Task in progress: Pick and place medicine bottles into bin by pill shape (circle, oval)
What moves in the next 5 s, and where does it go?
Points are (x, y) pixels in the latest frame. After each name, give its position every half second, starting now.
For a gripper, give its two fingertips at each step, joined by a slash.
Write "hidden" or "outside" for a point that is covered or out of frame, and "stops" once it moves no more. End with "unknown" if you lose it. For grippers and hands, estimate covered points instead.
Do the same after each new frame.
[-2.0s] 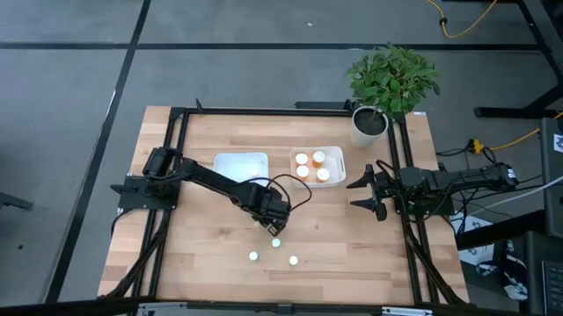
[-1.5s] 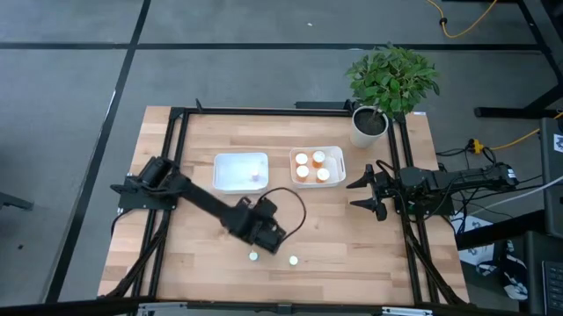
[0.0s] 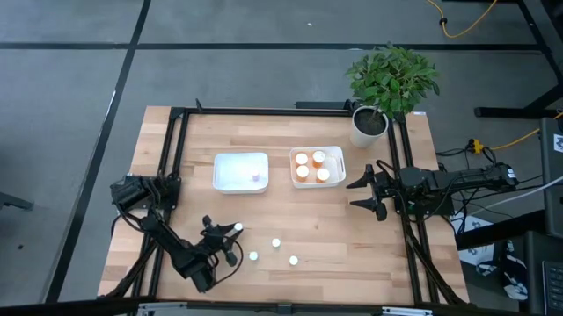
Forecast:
small vial with pale green pills: (238, 228) (238, 221) (238, 215) (236, 214) (234, 215) (234, 215) (234, 215) (234, 215) (234, 215) (234, 215) hidden
robot's left gripper: (240, 225)/(243, 229) (240, 220)/(243, 224) (239, 211)/(242, 215) (238, 209)/(244, 216) (238, 210)/(244, 217) (236, 208)/(242, 216) (235, 207)/(244, 219) (232, 202)/(241, 214) (243, 204)/(251, 216) (246, 195)/(254, 204) (233, 200)/(241, 210)

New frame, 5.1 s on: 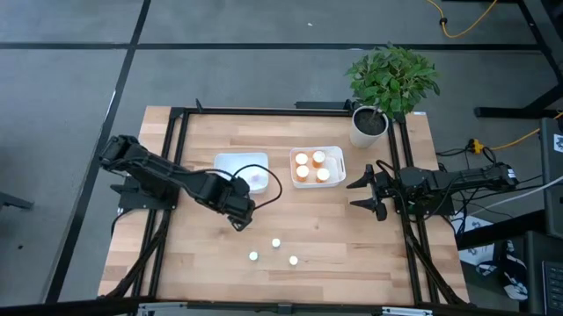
robot's left gripper: (231, 201)/(239, 211) (230, 209)/(238, 219) (231, 211)/(238, 221) (232, 213)/(238, 220) (232, 206)/(236, 211) (234, 165)/(238, 170) (234, 165)/(238, 169) (235, 164)/(239, 169) (237, 166)/(241, 171) stops

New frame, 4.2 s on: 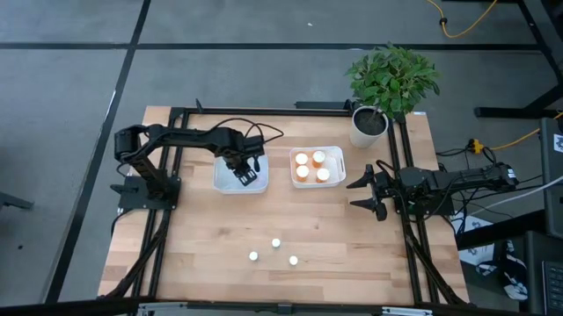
robot's left gripper: (238, 166)/(242, 171) (237, 166)/(242, 172) (236, 163)/(243, 171) (244, 175)/(250, 184) (277, 205)/(282, 217) (296, 234)/(299, 247) (299, 249)/(301, 262) (300, 251)/(301, 265) (298, 254)/(299, 268) (295, 254)/(297, 267) (294, 252)/(295, 266)

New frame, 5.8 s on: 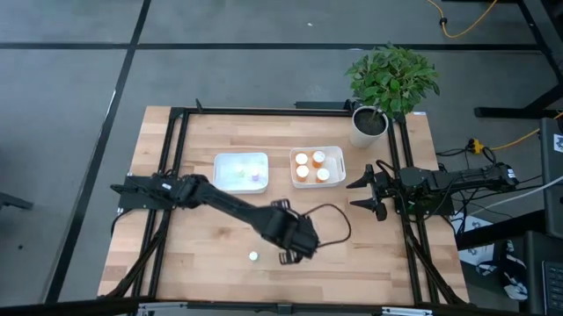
robot's left gripper: (289, 227)/(290, 234) (269, 186)/(272, 193) (236, 176)/(239, 182) (226, 175)/(230, 180) (227, 172)/(231, 177) (227, 172)/(231, 177) (227, 171)/(232, 179) (225, 174)/(230, 181) stops

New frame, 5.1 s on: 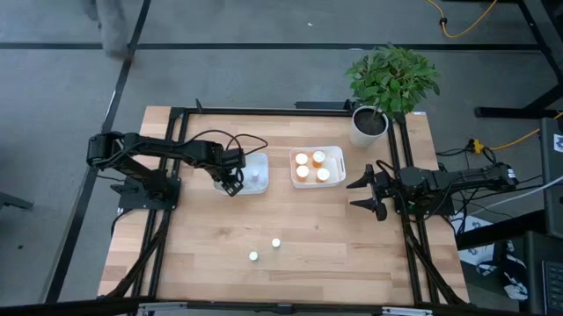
robot's left gripper: (226, 178)/(232, 184) (226, 181)/(231, 188) (227, 182)/(232, 189) (226, 182)/(231, 189) (228, 184)/(230, 187) (228, 182)/(231, 185) (227, 175)/(230, 178) (227, 190)/(229, 194) (230, 219)/(231, 223) (253, 230)/(255, 235) (252, 220)/(258, 230)

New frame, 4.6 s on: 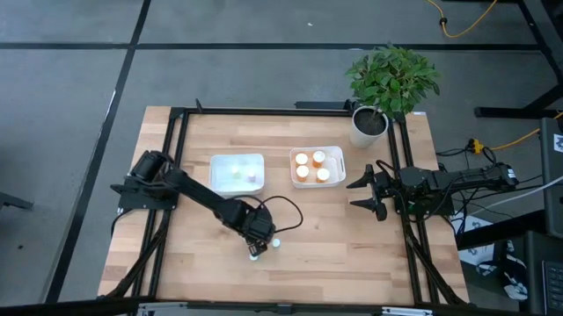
robot's left gripper: (254, 229)/(256, 235) (253, 218)/(259, 228) (267, 227)/(272, 238) (279, 233)/(281, 245) (278, 236)/(280, 249) (277, 238)/(279, 250) (277, 238)/(279, 249) (275, 229)/(277, 235) (249, 177)/(253, 182) (245, 158)/(248, 163) (246, 159)/(248, 163)

